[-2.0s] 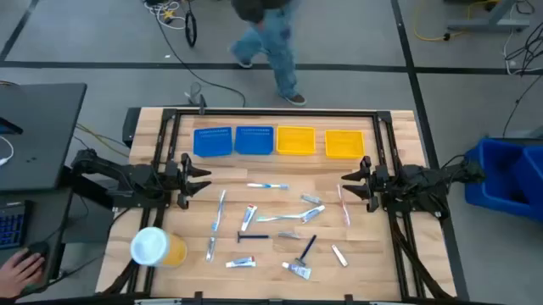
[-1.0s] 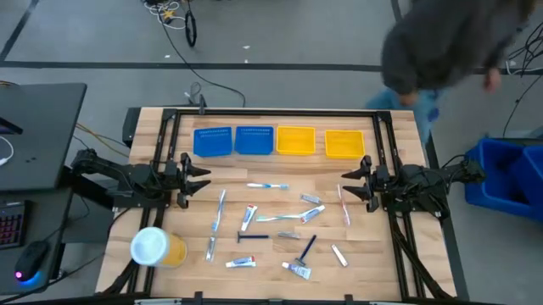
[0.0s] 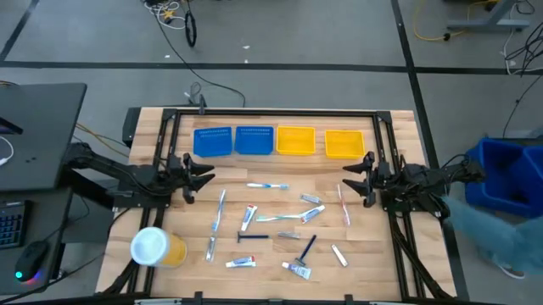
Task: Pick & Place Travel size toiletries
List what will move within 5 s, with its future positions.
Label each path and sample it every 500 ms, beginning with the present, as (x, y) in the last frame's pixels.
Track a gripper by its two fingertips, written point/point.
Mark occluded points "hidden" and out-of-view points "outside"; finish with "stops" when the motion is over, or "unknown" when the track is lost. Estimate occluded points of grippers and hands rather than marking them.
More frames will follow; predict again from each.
blue and white toothbrush: (220, 210) (220, 210) (220, 210) (220, 210) (219, 210) (219, 210) (218, 191) (217, 162) (217, 153) (217, 145) (217, 140)
robot's left gripper: (215, 167)/(216, 175) (221, 168)/(224, 178) (227, 178)/(232, 187) (216, 197)/(225, 202) (215, 203)/(225, 207) (219, 206)/(220, 207) (217, 183)/(218, 184) (223, 139)/(223, 140) (225, 135)/(225, 135) (225, 128)/(226, 128) (217, 131)/(218, 132)
robot's right gripper: (342, 178)/(343, 167) (334, 177)/(335, 162) (318, 176)/(320, 162) (301, 179)/(304, 164) stops

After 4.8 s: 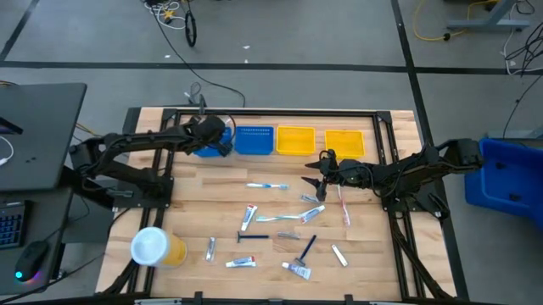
robot's left gripper: (219, 131)/(220, 132) (216, 131)/(220, 134) (216, 132)/(221, 136) (225, 138)/(231, 145) (236, 166)/(240, 175) (231, 205)/(237, 211) (218, 221)/(224, 227) (207, 238)/(214, 244) (209, 237)/(214, 241) (213, 235)/(215, 236) (218, 234)/(218, 234)

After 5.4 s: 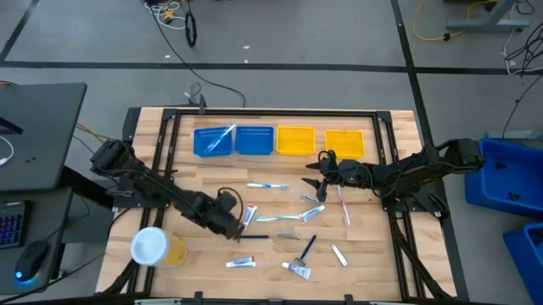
silver nail clipper: hidden hidden hidden hidden (245, 200) (252, 161) hidden hidden hidden hidden (253, 140)
robot's left gripper: (233, 216)/(234, 216) (238, 204)/(240, 205) (239, 207)/(245, 215) (238, 208)/(239, 210) (235, 175)/(237, 178) (250, 140)/(251, 142) (252, 142)/(253, 145) (250, 141)/(251, 148) (251, 141)/(253, 148) (241, 155)/(243, 163) (238, 179)/(240, 186)

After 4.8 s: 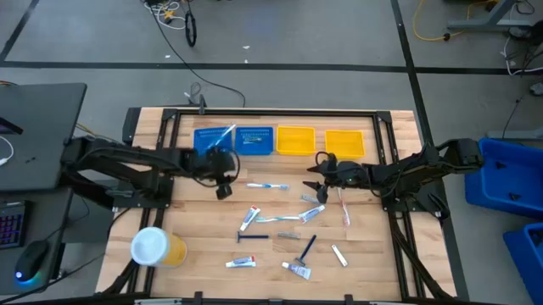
white and blue toothpaste tube: (312, 213) (312, 213) (312, 213) (312, 213) (312, 214) (307, 201) (300, 179) (296, 163) (297, 164) (297, 163) (298, 157)
robot's left gripper: (235, 171)/(237, 178) (243, 183)/(245, 190) (243, 176)/(245, 183) stops
robot's right gripper: (302, 182)/(306, 169) (301, 189)/(303, 175) (307, 209)/(308, 196) (316, 219)/(315, 206) (317, 218)/(315, 206) (310, 215)/(309, 210) (300, 177)/(301, 169) (298, 170)/(298, 160) (299, 180)/(300, 169) (294, 170)/(296, 159) (293, 164)/(295, 152)

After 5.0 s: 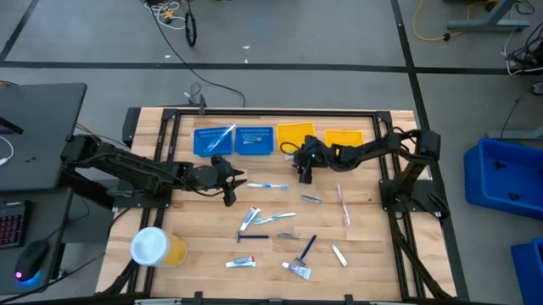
white and blue toothpaste tube: (298, 157) (299, 155) (300, 155) (298, 156) (294, 157) (300, 135) (301, 136) (300, 140) stops
robot's right gripper: (293, 164)/(295, 152) (295, 162)/(297, 151) (298, 160)/(300, 151) (299, 163)/(300, 158) (293, 165)/(294, 160) (299, 135)/(301, 130) (301, 139)/(303, 132) (299, 136)/(304, 124) (297, 168)/(300, 157) (303, 213)/(301, 197) (315, 241)/(309, 227)

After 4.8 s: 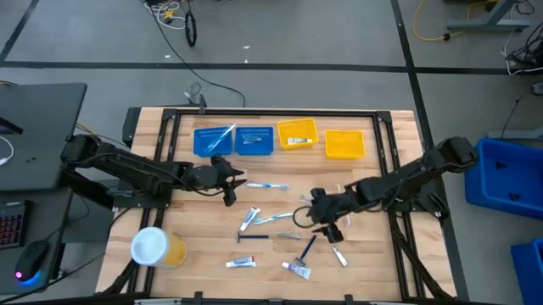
dark blue disposable razor: (307, 250) (307, 250) (305, 248) (304, 245) (302, 243) (314, 193) (334, 152) (345, 142) (344, 146) (344, 147) hidden
robot's right gripper: (313, 233)/(308, 218) (314, 245)/(307, 232) (312, 248)/(305, 237) (310, 244)/(307, 240) (305, 243)/(304, 240) (314, 190)/(314, 188) (340, 149)/(341, 147) (346, 149)/(347, 147) (343, 151)/(345, 146) (337, 146)/(341, 137) (312, 165)/(314, 154)

